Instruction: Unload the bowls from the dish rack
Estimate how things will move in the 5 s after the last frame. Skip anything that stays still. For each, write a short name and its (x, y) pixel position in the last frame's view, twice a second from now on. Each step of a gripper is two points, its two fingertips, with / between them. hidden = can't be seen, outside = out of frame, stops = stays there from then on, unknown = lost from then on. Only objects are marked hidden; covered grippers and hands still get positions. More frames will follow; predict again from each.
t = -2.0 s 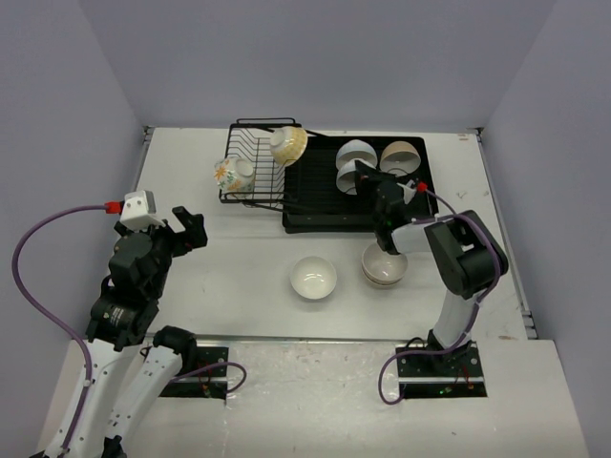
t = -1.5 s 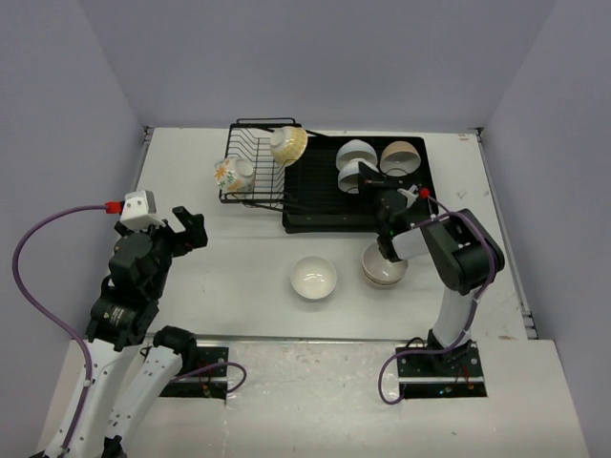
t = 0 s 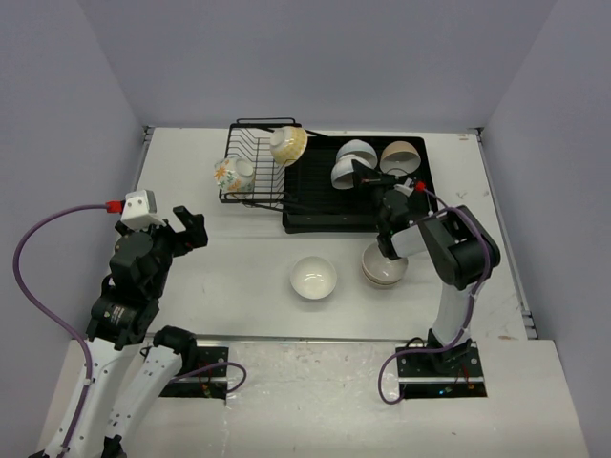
white bowl: (350, 172) (346, 160) (341, 146) (335, 175) (345, 220) (341, 230) (333, 231) (328, 231) (324, 238) (318, 247) (314, 256)
robot's left gripper: (164, 223)/(201, 215) (164, 223)/(201, 215) (169, 207)/(207, 201) (272, 140)/(310, 148) (289, 189)/(325, 197) (284, 195)/(321, 198) (311, 220)/(337, 225) (310, 220)/(317, 221) (310, 225)/(314, 226) (300, 234)/(302, 234) (291, 250)/(294, 251)
robot's right gripper: (353, 161)/(353, 162) (350, 154)/(350, 154) (334, 143)/(335, 143) (308, 216)/(309, 215) (333, 253)/(333, 252) (328, 257)/(328, 256) (319, 264)/(319, 262) (318, 260)/(319, 259) (319, 260)/(319, 259) (313, 263)/(318, 250) (330, 263)/(343, 238)

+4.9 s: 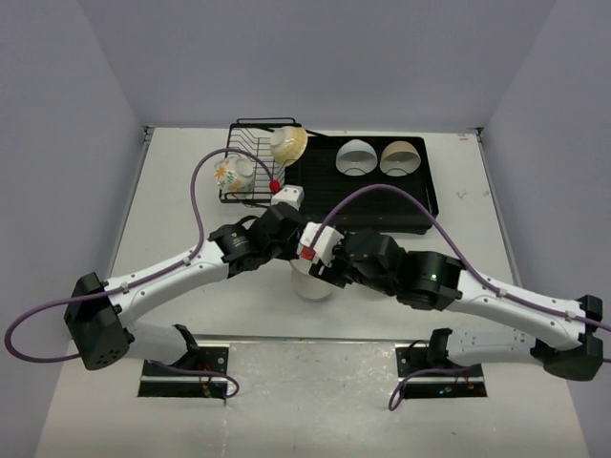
white bowl: (314, 254) (313, 264) (316, 269) (316, 271) (316, 273) (317, 275) stops
robot's left gripper: (294, 244)/(296, 244) (291, 259)/(294, 259) (299, 261)/(301, 261) (299, 262)/(301, 262) (298, 263)/(302, 263) (296, 259)/(305, 260) (300, 260)/(301, 260) (293, 262)/(300, 263) (270, 253)/(302, 255) (200, 230)/(236, 222) (188, 230)/(226, 228)
robot's right gripper: (320, 262)/(329, 242) (343, 271)/(363, 239) (343, 276)/(362, 245) (342, 278)/(361, 246) (342, 278)/(360, 246) (342, 279)/(360, 246) (340, 282)/(358, 249) (339, 280)/(359, 246) (356, 221)/(388, 213) (372, 168)/(385, 191) (364, 149)/(363, 173)

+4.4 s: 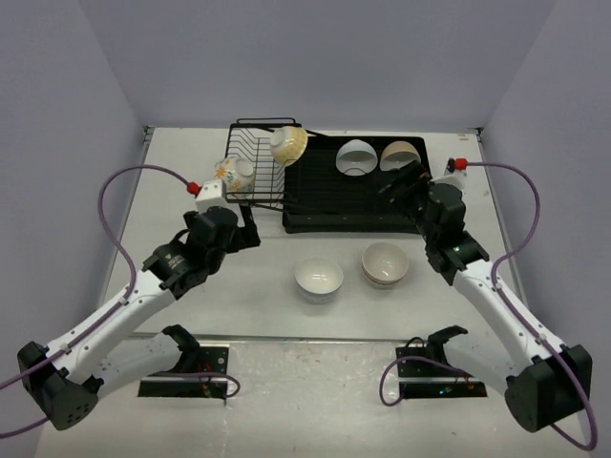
pale blue bowl: (356, 157) (356, 157) (356, 157) (356, 157) (356, 157) (356, 156) (355, 155) (351, 153) (349, 150) (352, 148) (339, 182)
robot's left gripper: (219, 232)/(255, 227) (189, 228)/(227, 225) (195, 229)/(232, 229) (201, 229)/(237, 230) (203, 229)/(240, 230) (204, 229)/(241, 231) (205, 229)/(241, 231) (206, 229)/(242, 232) (206, 229)/(242, 232) (206, 229)/(242, 232) (186, 226)/(223, 223)
robot's right gripper: (375, 174)/(396, 192) (365, 159)/(366, 184) (359, 140)/(357, 160) (358, 143)/(357, 147) (357, 143)/(356, 144) (357, 145)/(357, 146) (356, 144)/(356, 145) (351, 141)/(351, 142) (346, 139)/(346, 140) (347, 135)/(347, 136) (336, 138)/(337, 138)

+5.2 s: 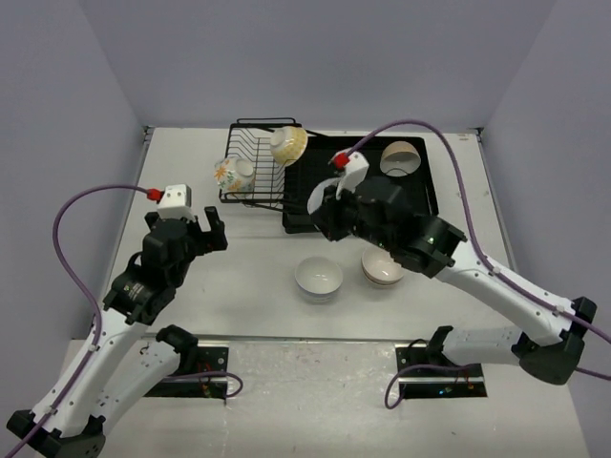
pale blue bowl: (331, 201) (330, 256) (326, 268) (322, 275) stops
robot's left gripper: (184, 226)/(221, 223) (182, 226)/(220, 222) (182, 226)/(220, 222) (183, 226)/(220, 222) (183, 226)/(221, 223) (183, 226)/(221, 223) (183, 226)/(221, 223) (184, 226)/(221, 223) (162, 234)/(200, 224) (162, 233)/(200, 223) (167, 232)/(205, 223)
robot's right gripper: (312, 214)/(313, 213) (320, 278)/(321, 277) (310, 291)/(311, 289) (308, 292)/(309, 291) (306, 292)/(308, 290) (301, 297)/(313, 284) (298, 254)/(328, 234) (398, 149)/(407, 172) (407, 138)/(404, 163) (403, 138)/(400, 159) (404, 142)/(403, 147)

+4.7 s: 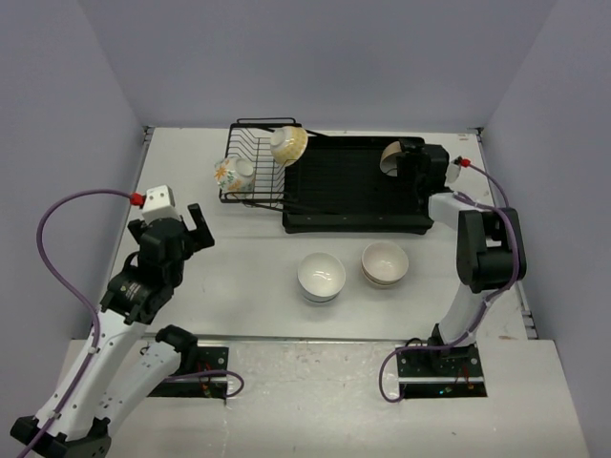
tan bowl: (400, 158) (401, 158) (401, 158) (400, 156) (399, 155) (400, 155) (399, 148) (398, 141) (403, 138) (409, 186) (398, 240)
robot's right gripper: (402, 141)/(400, 157) (403, 144)/(403, 146) (405, 147)/(404, 148) (402, 144)/(401, 145) (402, 144)/(401, 145) (404, 149)/(404, 150) (402, 141)/(401, 142) (397, 135)/(397, 136) (398, 120)/(398, 120) (395, 185)/(396, 185) (384, 246)/(385, 246)

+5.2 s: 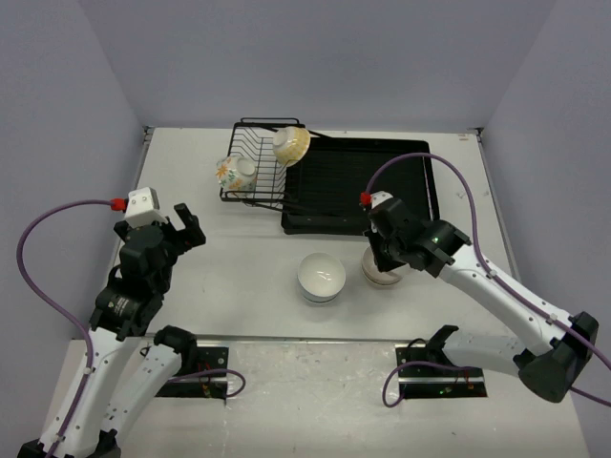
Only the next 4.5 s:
robot's left gripper: (156, 228)/(194, 217) (156, 228)/(194, 217) (156, 228)/(194, 217) (157, 227)/(195, 217) (163, 228)/(200, 218) (188, 190)/(222, 178) (199, 177)/(207, 159) (211, 167)/(209, 153) (210, 170)/(209, 156) (213, 172)/(210, 157)
robot's right gripper: (379, 260)/(380, 259) (374, 263)/(375, 262) (370, 267)/(377, 263) (362, 262)/(377, 253) (366, 254)/(381, 247) (365, 258)/(384, 250) (358, 263)/(375, 253) stops

